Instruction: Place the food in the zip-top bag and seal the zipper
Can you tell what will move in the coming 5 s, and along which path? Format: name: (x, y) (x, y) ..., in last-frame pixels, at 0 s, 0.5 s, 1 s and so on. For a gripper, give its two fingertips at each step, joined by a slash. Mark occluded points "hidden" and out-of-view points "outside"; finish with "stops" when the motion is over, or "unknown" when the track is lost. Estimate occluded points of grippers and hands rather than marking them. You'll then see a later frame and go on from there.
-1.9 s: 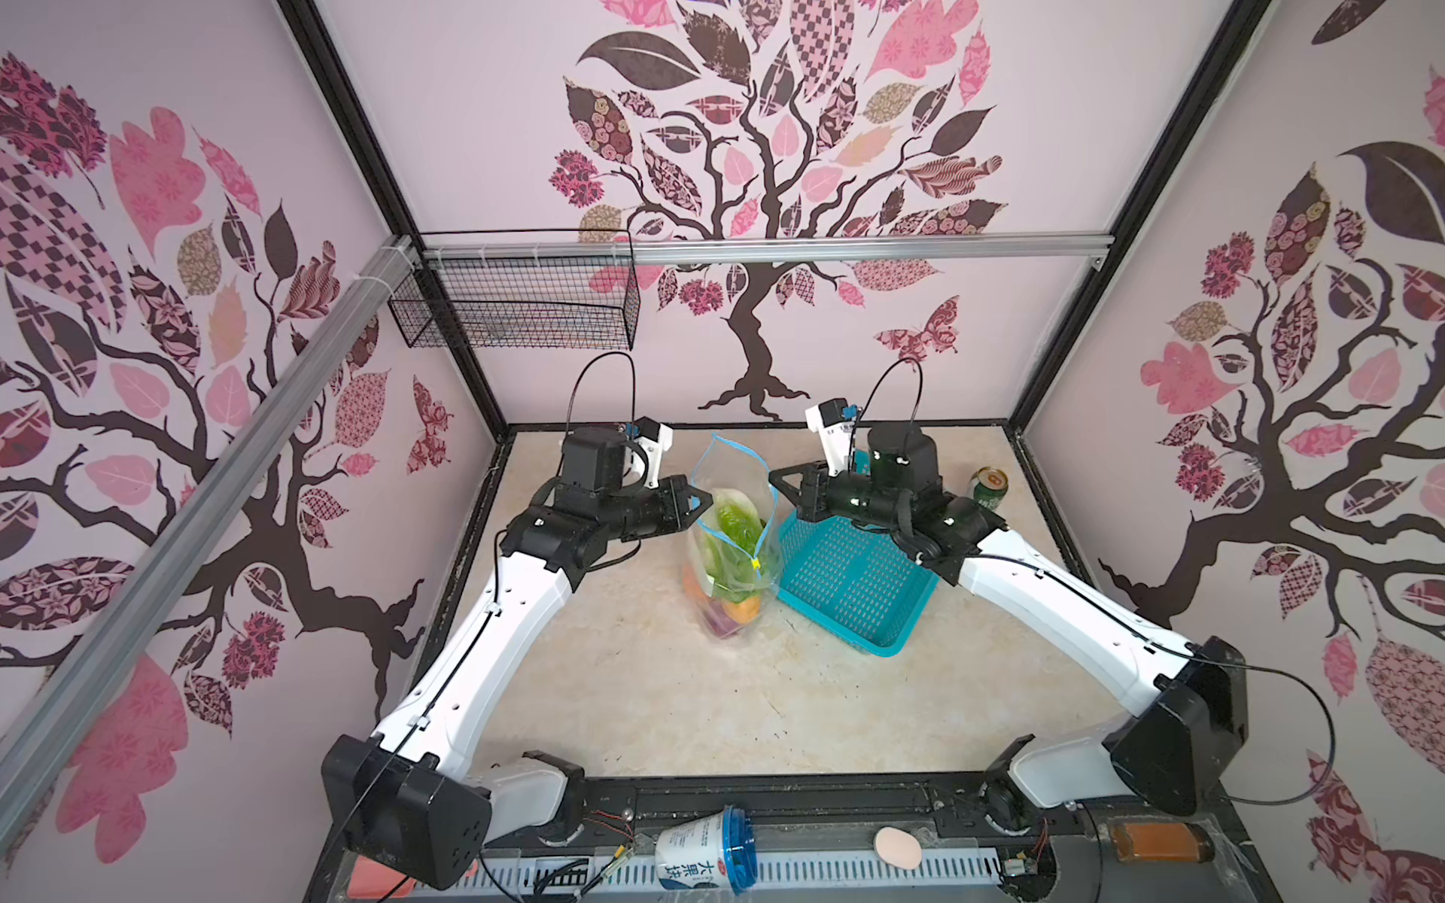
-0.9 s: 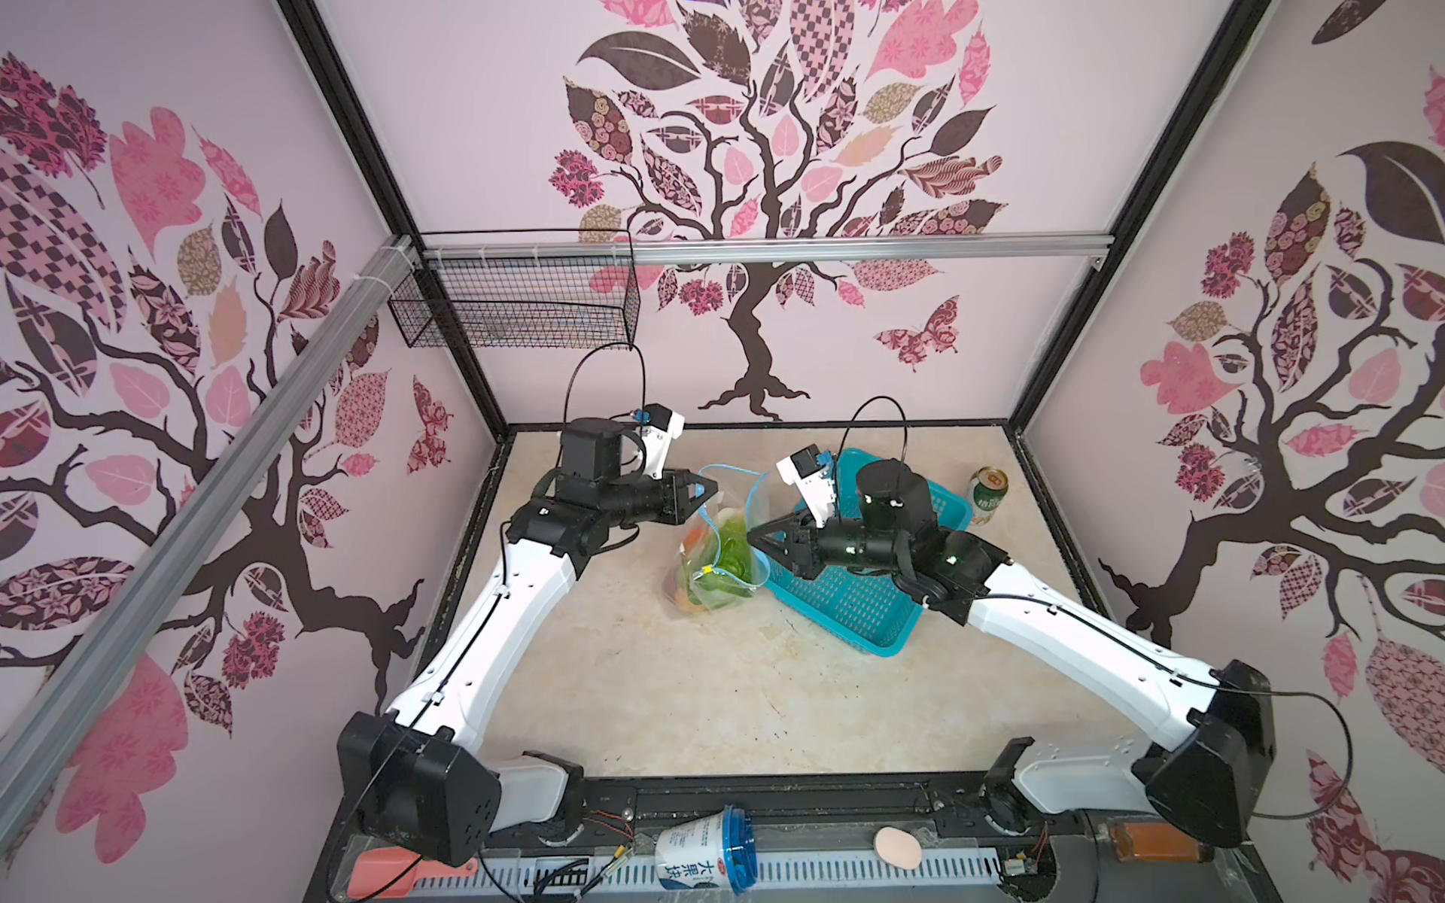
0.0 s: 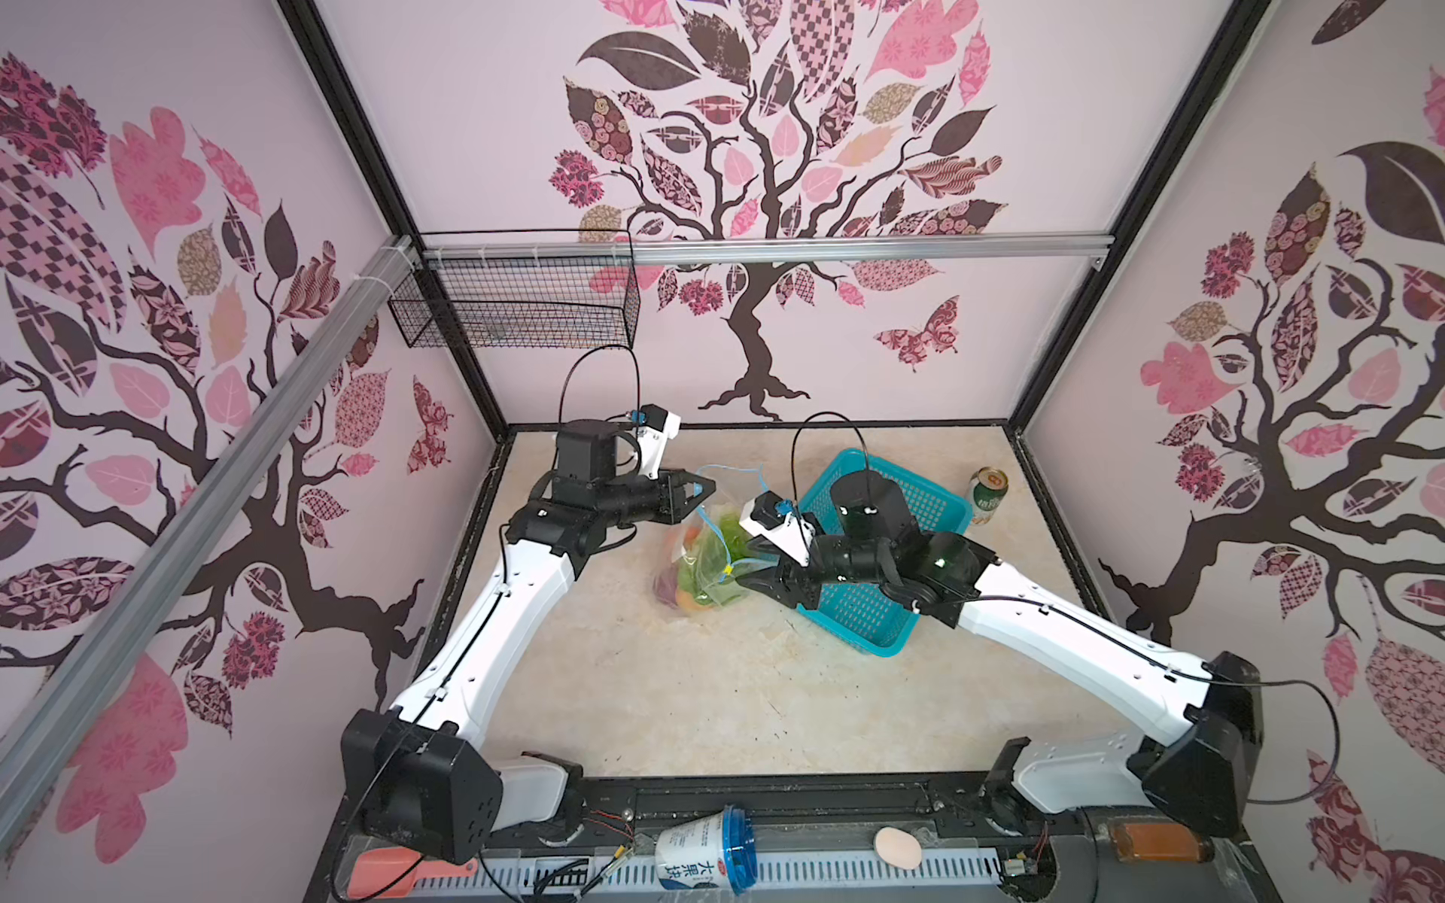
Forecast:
yellow potato: (686, 598) (683, 593) (669, 579) stops
robot's left gripper: (713, 486)/(714, 486) (708, 483)/(723, 484) (640, 464)/(681, 472) (677, 486)/(694, 497) (681, 500)/(694, 509) stops
robot's right gripper: (737, 580)/(747, 547) (733, 559)/(733, 558) (701, 534)/(701, 532) (687, 531)/(687, 530) (703, 514)/(703, 514) (702, 517)/(702, 517) (707, 529)/(721, 506) (718, 528)/(727, 485) (688, 516)/(689, 484) (684, 514)/(684, 498) (687, 508)/(687, 502)

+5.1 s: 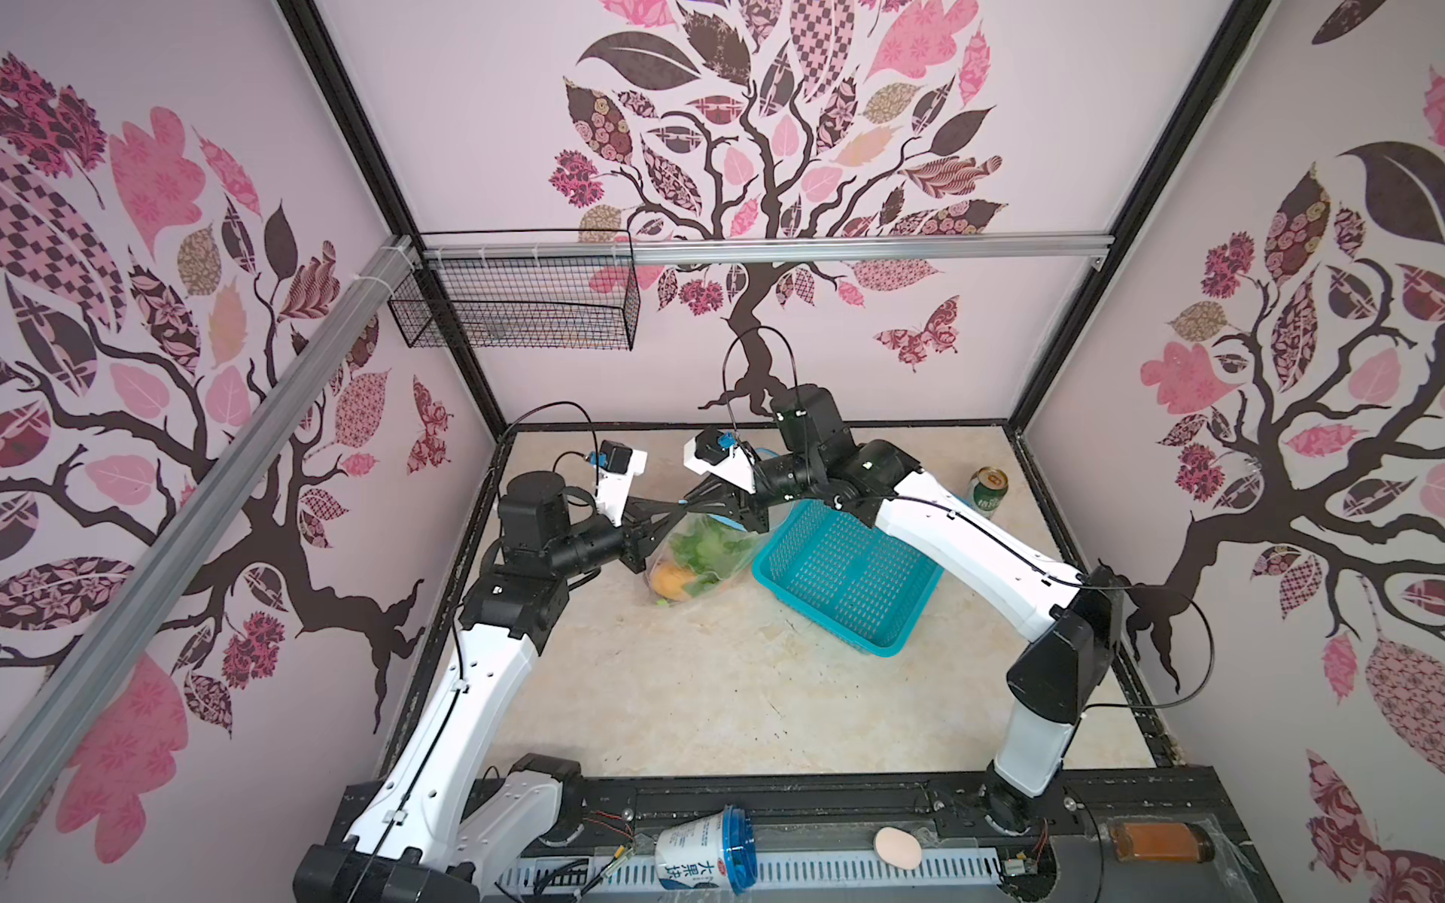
clear zip-top bag: (702, 549) (702, 551) (699, 549) (695, 543) (691, 538) (694, 539) (701, 574) (705, 676) (707, 680) (707, 680) (678, 646)
green cabbage: (709, 546) (709, 549) (708, 547) (703, 541) (695, 540) (695, 543) (699, 578) (707, 678) (709, 682) (709, 682) (683, 654)
purple onion: (666, 571) (666, 573) (662, 572) (656, 562) (650, 553) (650, 553) (651, 570) (653, 601) (655, 605) (655, 605) (643, 582)
yellow potato: (668, 580) (668, 582) (666, 582) (653, 570) (646, 558) (646, 559) (648, 585) (649, 642) (653, 648) (653, 648) (636, 620)
robot's left gripper: (685, 509)/(686, 509) (682, 510)/(683, 510) (669, 506)/(670, 506) (643, 481)/(643, 481) (621, 478)/(622, 478) (618, 478)/(618, 478) (609, 470)/(610, 470) (614, 470)/(614, 470) (580, 473)/(624, 465) (543, 490)/(595, 468) (540, 494)/(591, 470)
robot's right gripper: (688, 507)/(688, 501) (696, 511)/(696, 505) (716, 513)/(717, 507) (724, 509)/(725, 503) (737, 521)/(739, 516) (776, 537)/(779, 532) (789, 552)/(799, 532) (726, 571)/(740, 521) (704, 637)/(734, 586) (693, 669)/(739, 632) (665, 630)/(715, 603)

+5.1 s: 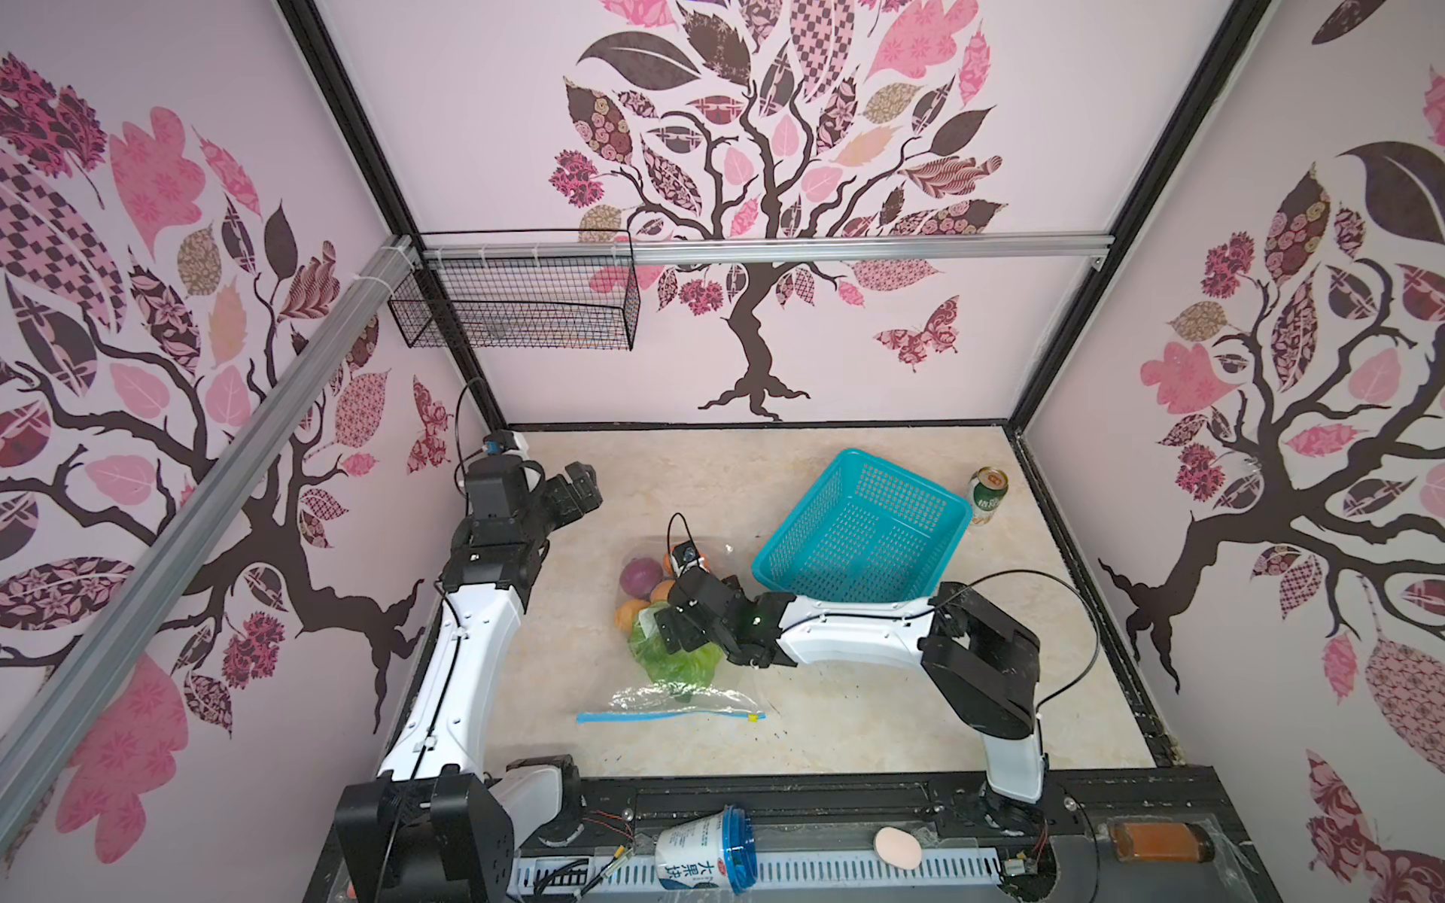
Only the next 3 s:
clear zip-top bag: (673, 639) (668, 610) stops
teal plastic basket: (863, 549) (863, 549) (863, 549) (863, 549) (860, 546) (840, 537) (833, 535)
green cabbage: (677, 648) (675, 616) stops
purple onion: (641, 578) (643, 544) stops
round orange vegetable: (680, 564) (682, 535) stops
yellow potato: (632, 614) (630, 580) stops
robot's left gripper: (540, 494)/(591, 470) (538, 495)/(589, 471) (539, 507)/(587, 482) (532, 540)/(583, 522) (549, 557)/(603, 551) (537, 541)/(590, 530) (545, 544)/(598, 534)
robot's right gripper: (662, 616)/(712, 592) (649, 573)/(698, 548) (771, 497)/(828, 482) (994, 543)/(1053, 570) (956, 546)/(1011, 562) (929, 536)/(980, 543) (918, 540)/(969, 542)

